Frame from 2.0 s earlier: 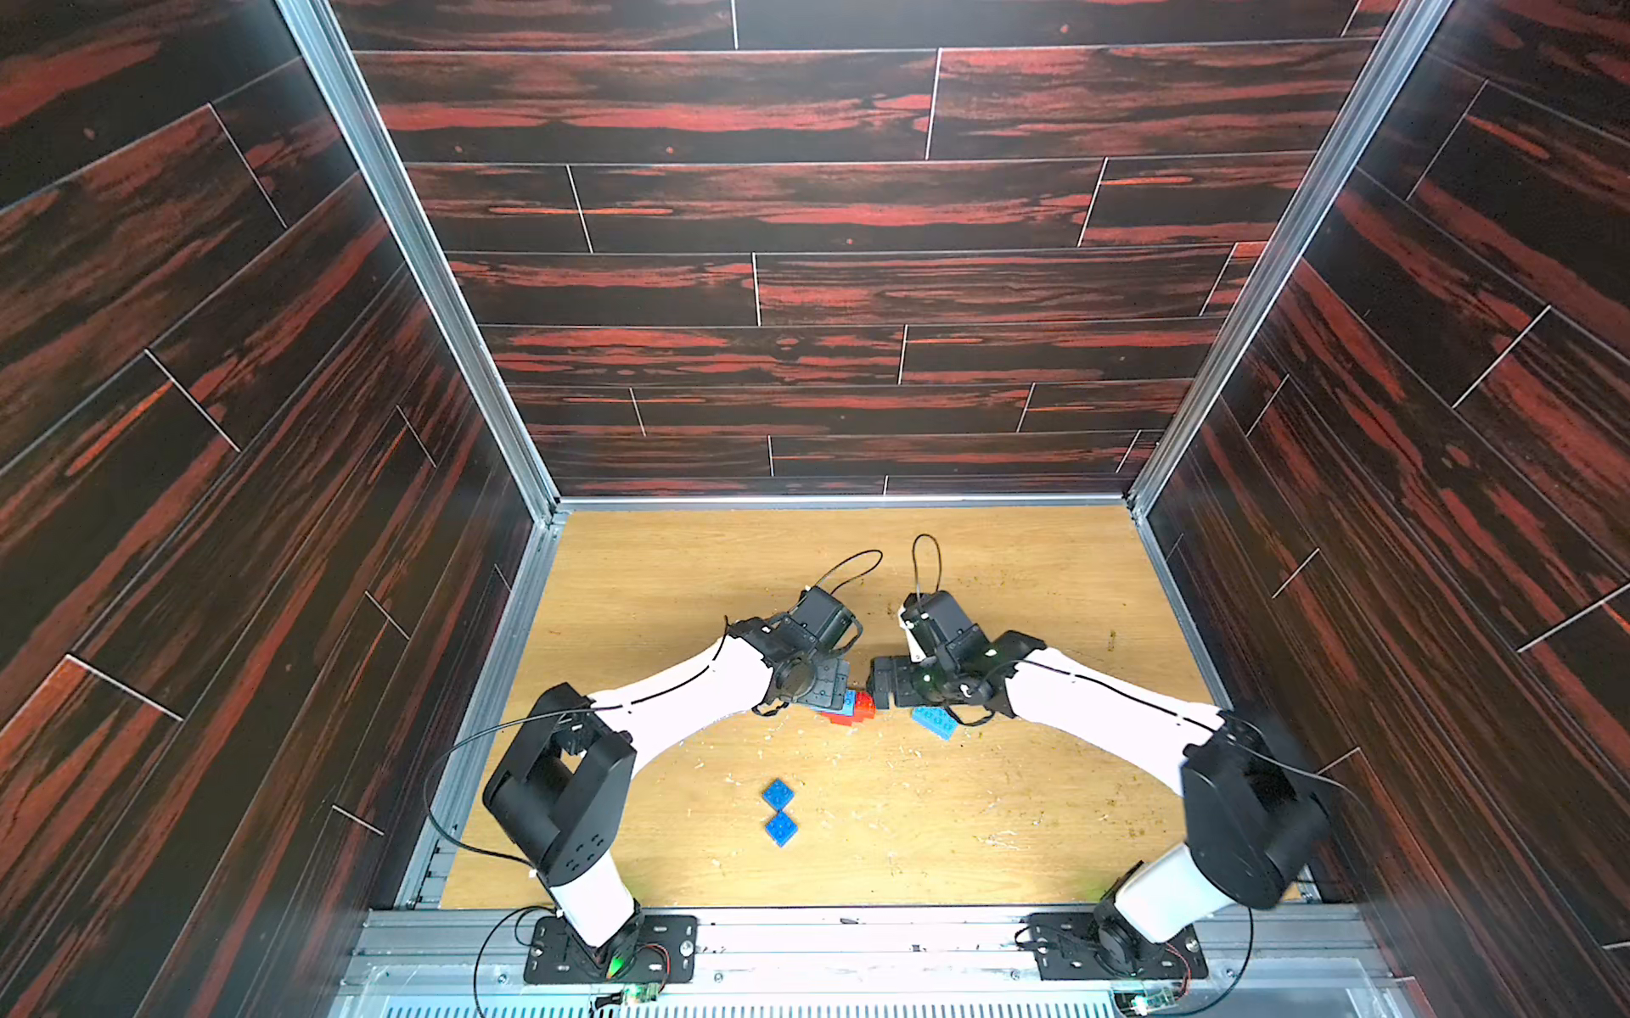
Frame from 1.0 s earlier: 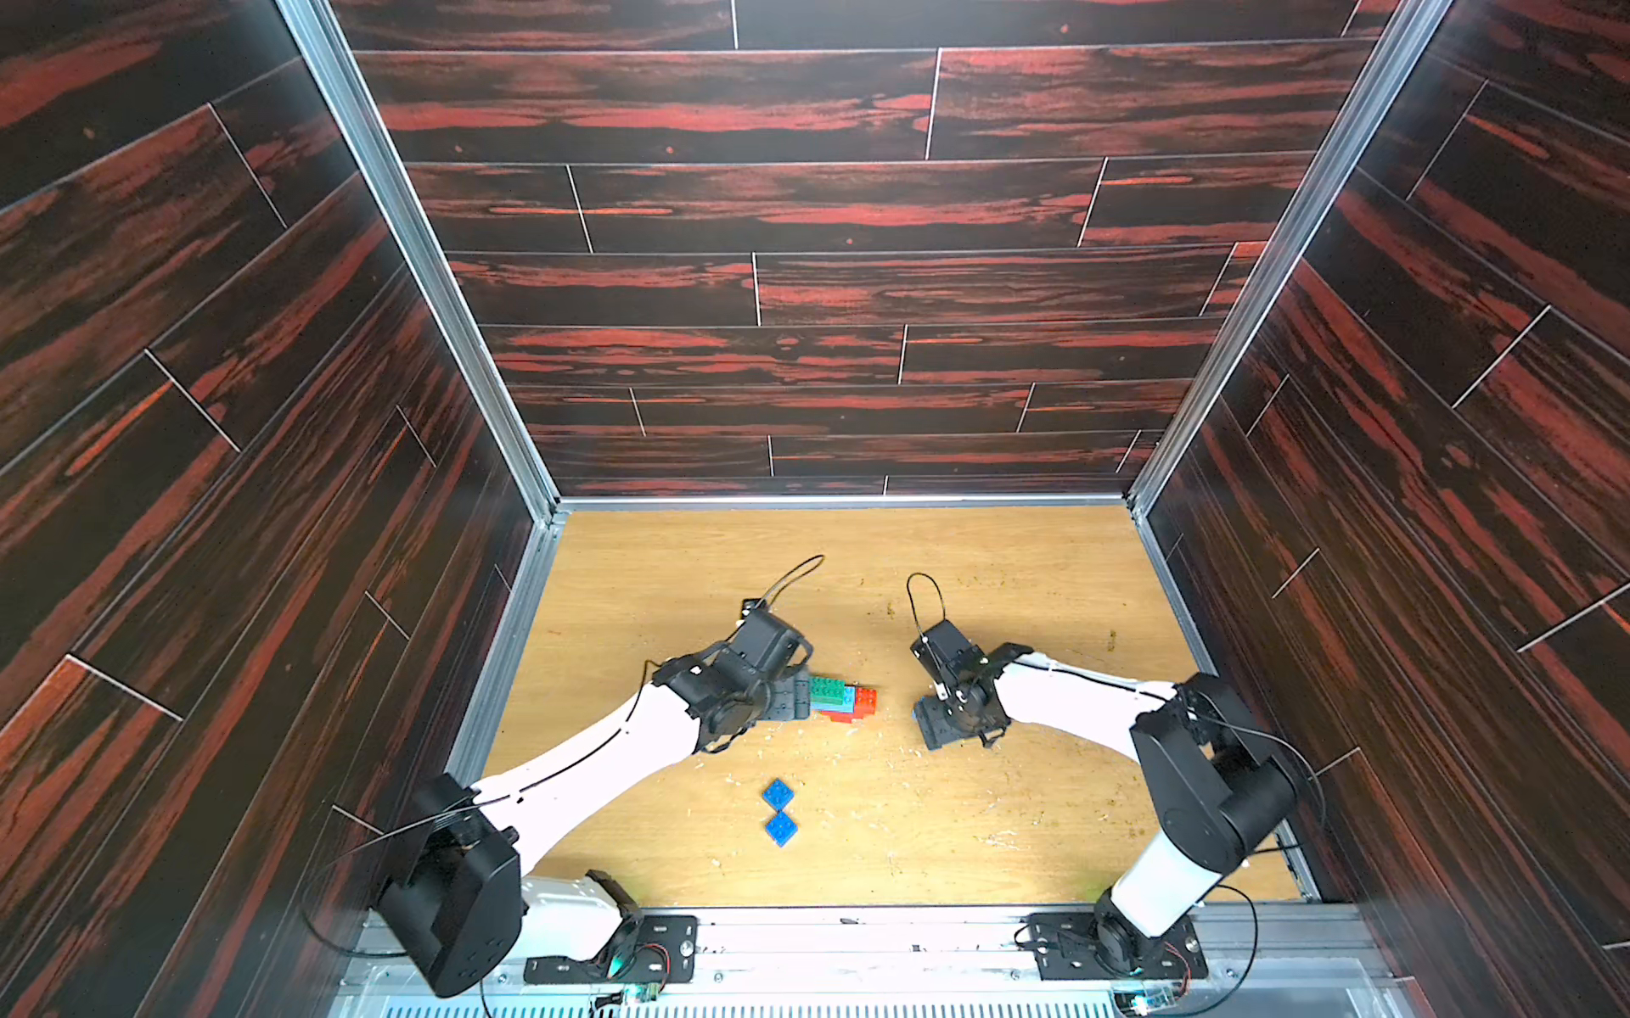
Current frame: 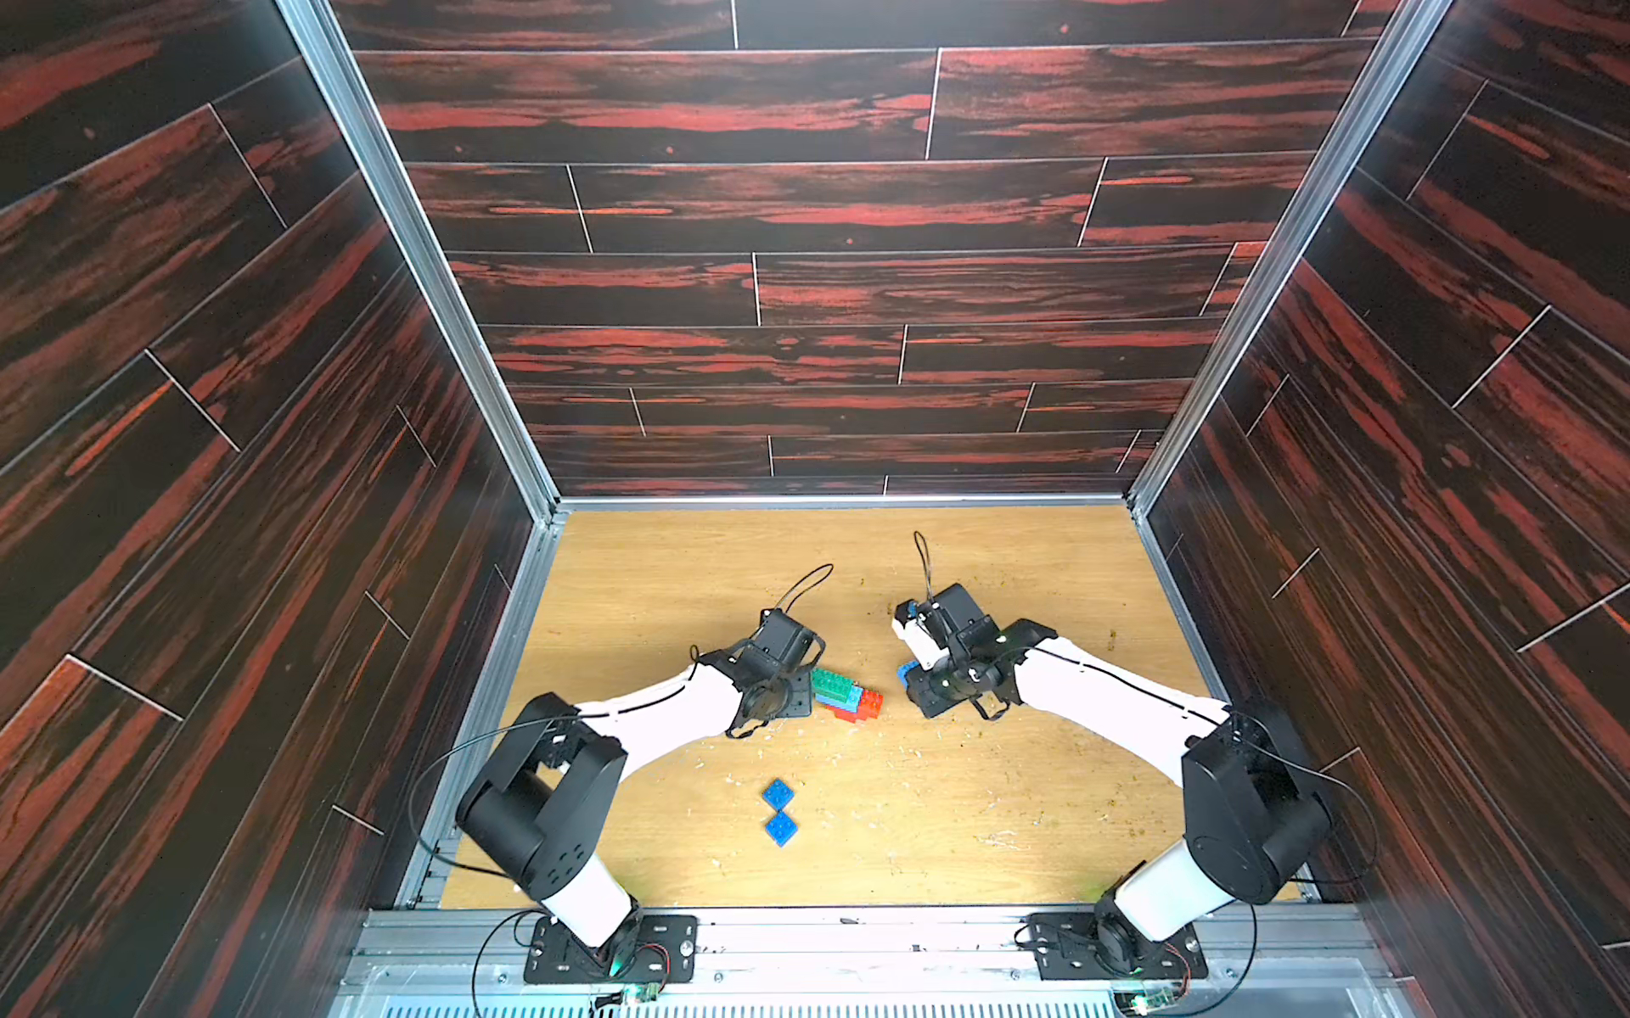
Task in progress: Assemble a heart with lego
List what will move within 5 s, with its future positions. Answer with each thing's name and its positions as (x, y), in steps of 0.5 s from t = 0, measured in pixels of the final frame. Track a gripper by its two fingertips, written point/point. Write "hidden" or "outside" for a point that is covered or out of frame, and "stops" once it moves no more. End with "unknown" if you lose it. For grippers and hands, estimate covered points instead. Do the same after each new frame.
light blue lego brick: (917, 680) (871, 695) (871, 697) (871, 697) (871, 692) stops
robot's left gripper: (775, 695)/(805, 694) (765, 691)/(797, 689) (766, 669)/(801, 664) (786, 669)/(818, 662) stops
robot's right gripper: (910, 696)/(927, 686) (869, 713)/(882, 698) (872, 717)/(882, 700) (872, 715)/(880, 698) (871, 712)/(878, 694) (877, 705)/(884, 688) (869, 701)/(878, 685) (864, 698)/(873, 682) (857, 705)/(877, 669) (863, 660)/(902, 618) (860, 669)/(900, 630)

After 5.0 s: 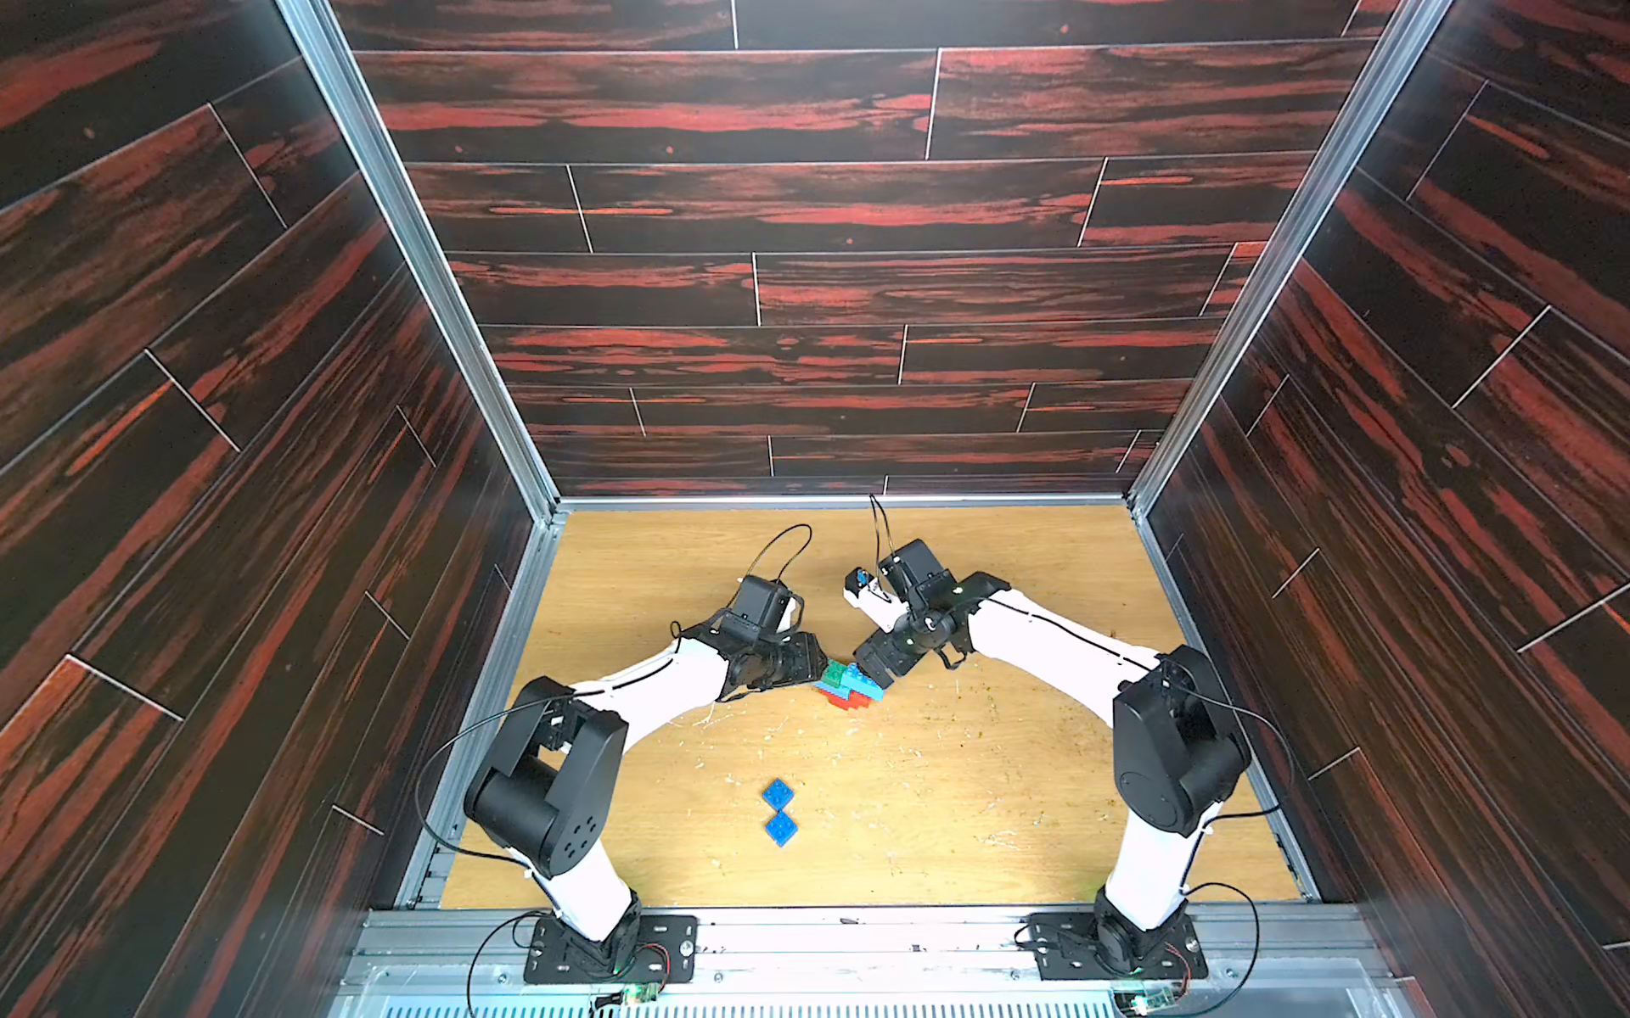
robot's left gripper: (797, 668)/(826, 663) (797, 668)/(826, 662) (797, 668)/(826, 663) (793, 669)/(823, 664) (777, 662)/(810, 657) (697, 665)/(736, 655) (650, 689)/(689, 671) (649, 693)/(687, 675) (671, 677)/(709, 660) (700, 672)/(736, 657) (702, 671)/(738, 656)
robot's right gripper: (861, 668)/(901, 630) (851, 679)/(889, 635) (850, 682)/(888, 638) (848, 679)/(885, 635) (841, 650)/(883, 608) (778, 786)/(822, 746) (762, 810)/(799, 780) (768, 799)/(785, 784) (792, 707)/(805, 688) (821, 671)/(829, 652) (813, 676)/(818, 658)

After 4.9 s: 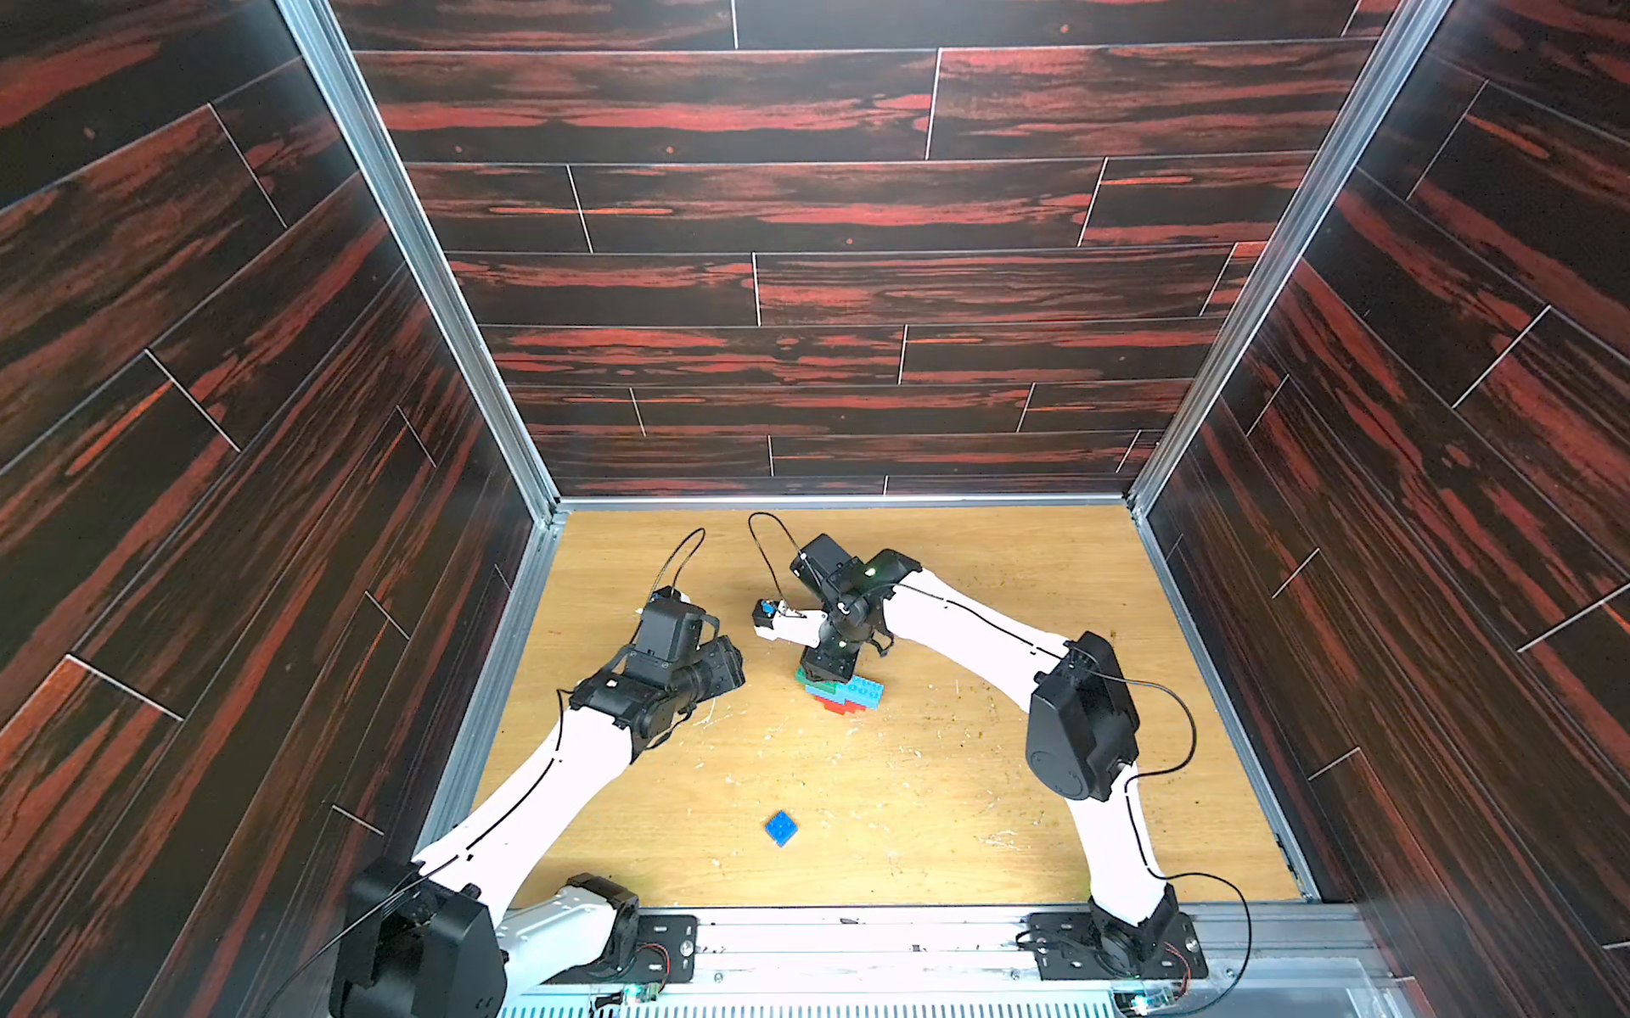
robot's left gripper: (702, 671)/(738, 656) (702, 671)/(738, 656) (702, 671)/(738, 657) (701, 673)/(738, 659) (701, 673)/(738, 659) (733, 666)/(776, 651) (768, 663)/(816, 659) stops
robot's right gripper: (812, 676)/(818, 658) (813, 675)/(819, 657) (813, 676)/(819, 658) (812, 677)/(818, 659) (813, 691)/(825, 659) (842, 649)/(879, 606) (852, 669)/(899, 641) stops

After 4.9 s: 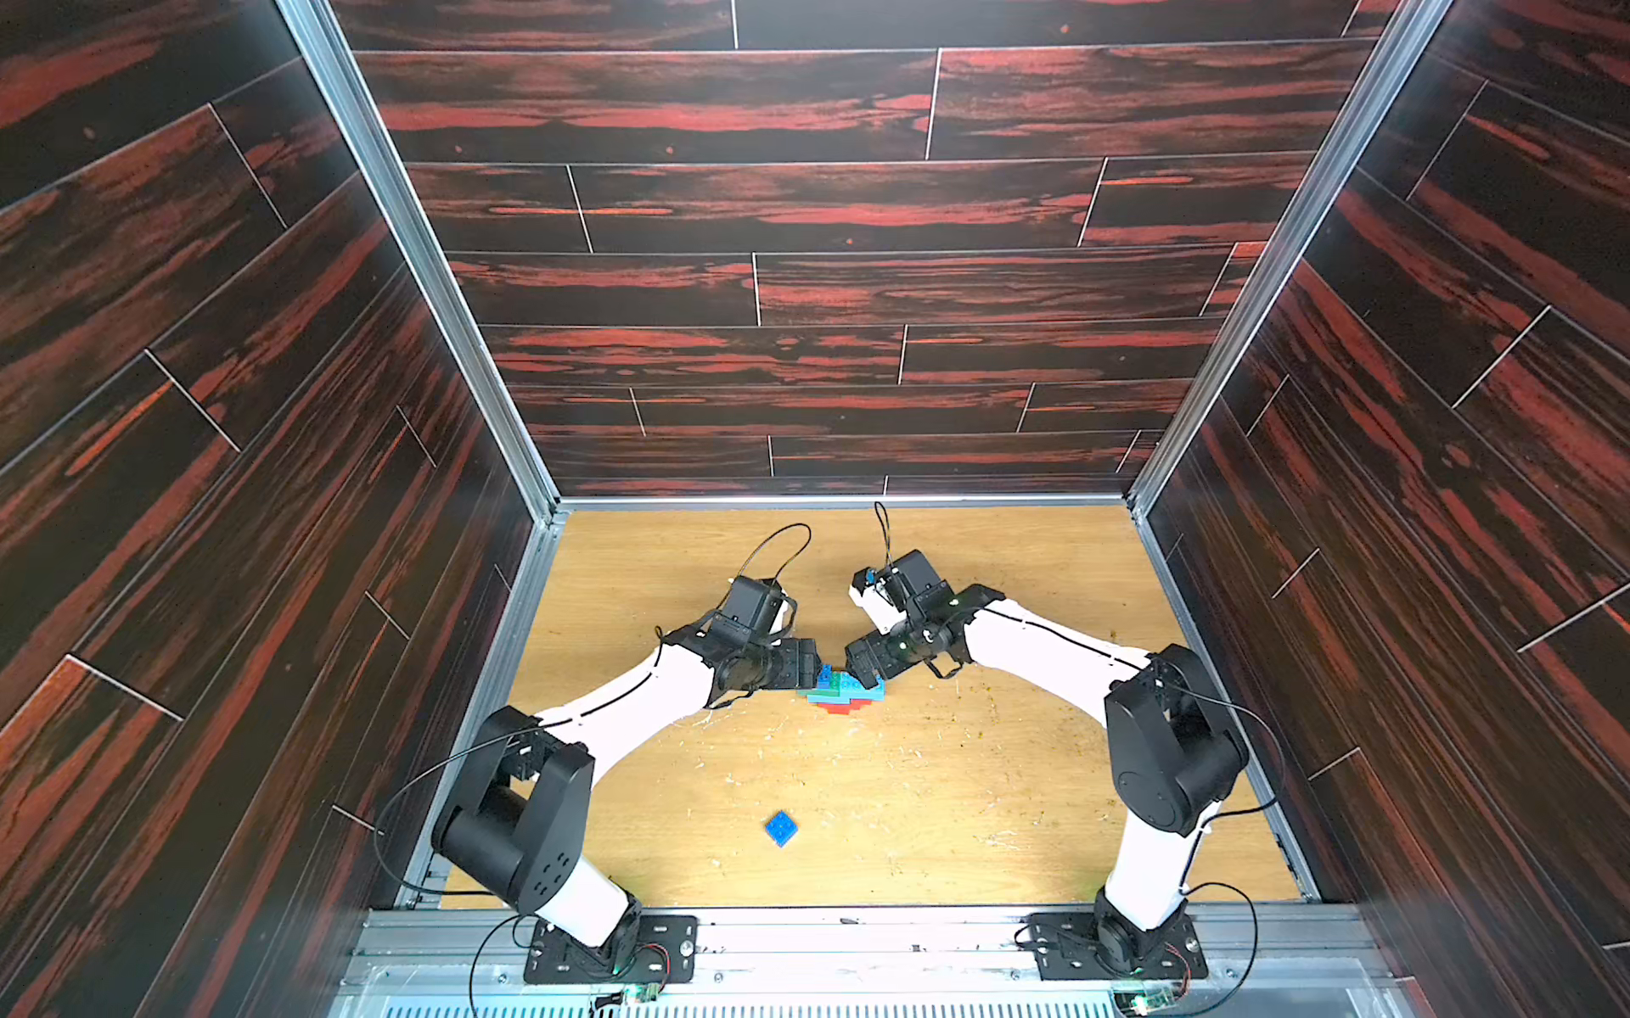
robot's left gripper: (770, 669)/(818, 667) (770, 672)/(818, 671) (774, 675)/(821, 677) (776, 673)/(824, 679) (765, 676)/(815, 688) (757, 672)/(809, 681) (764, 717)/(808, 721) (785, 738)/(822, 743) (776, 724)/(813, 728) (778, 708)/(815, 713) (768, 697)/(808, 701)
robot's right gripper: (851, 669)/(898, 643) (851, 669)/(899, 643) (852, 670)/(900, 644) (855, 670)/(903, 644) (852, 664)/(901, 640) (848, 663)/(897, 642) (849, 689)/(880, 683) (859, 682)/(870, 684) (866, 688)/(874, 693) (879, 693)/(890, 704) (886, 682)/(910, 693)

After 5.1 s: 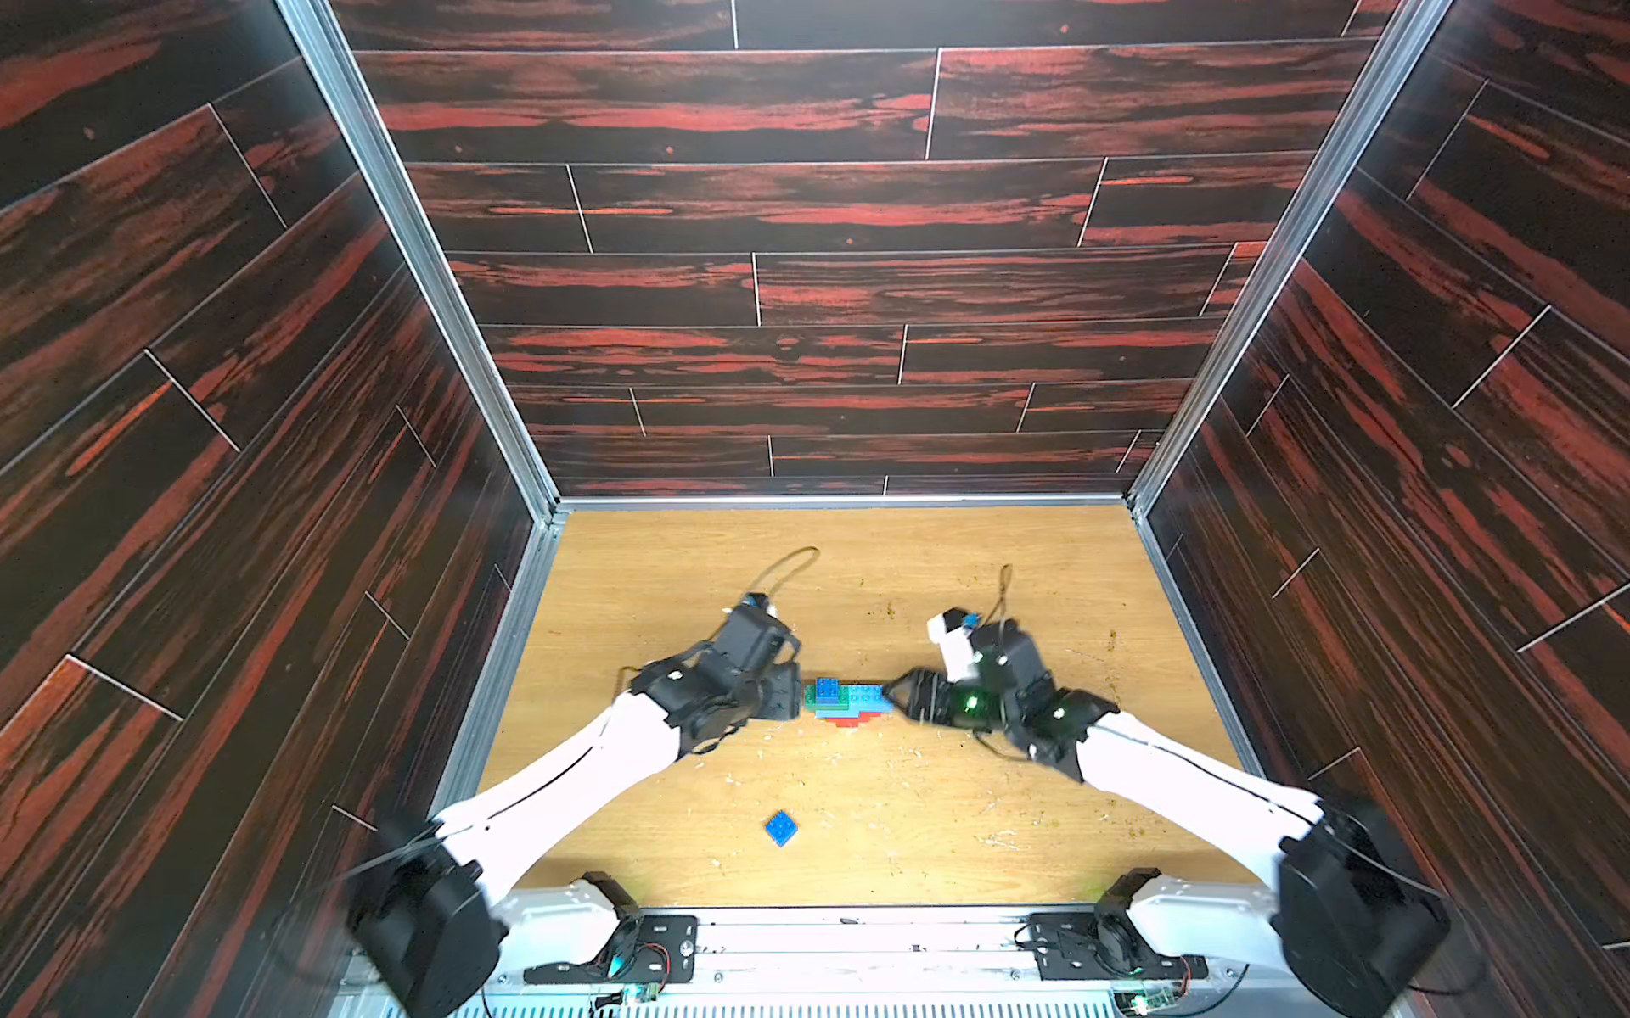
small blue square lego brick: (779, 827) (779, 827) hidden hidden hidden hidden hidden hidden hidden (874, 692) (874, 692)
robot's left gripper: (756, 684)/(797, 686) (666, 695)/(710, 679) (649, 706)/(692, 686) (656, 702)/(699, 681) (715, 679)/(759, 658) (768, 683)/(809, 670) (783, 695)/(824, 687) stops
robot's right gripper: (882, 691)/(911, 697) (779, 865)/(811, 823) (768, 843)/(794, 813) (776, 828)/(792, 812) (822, 707)/(843, 701) (860, 679)/(881, 680) (863, 686)/(884, 686) (863, 685)/(884, 685) (856, 681)/(888, 681) (872, 671)/(906, 671) (877, 677)/(911, 677)

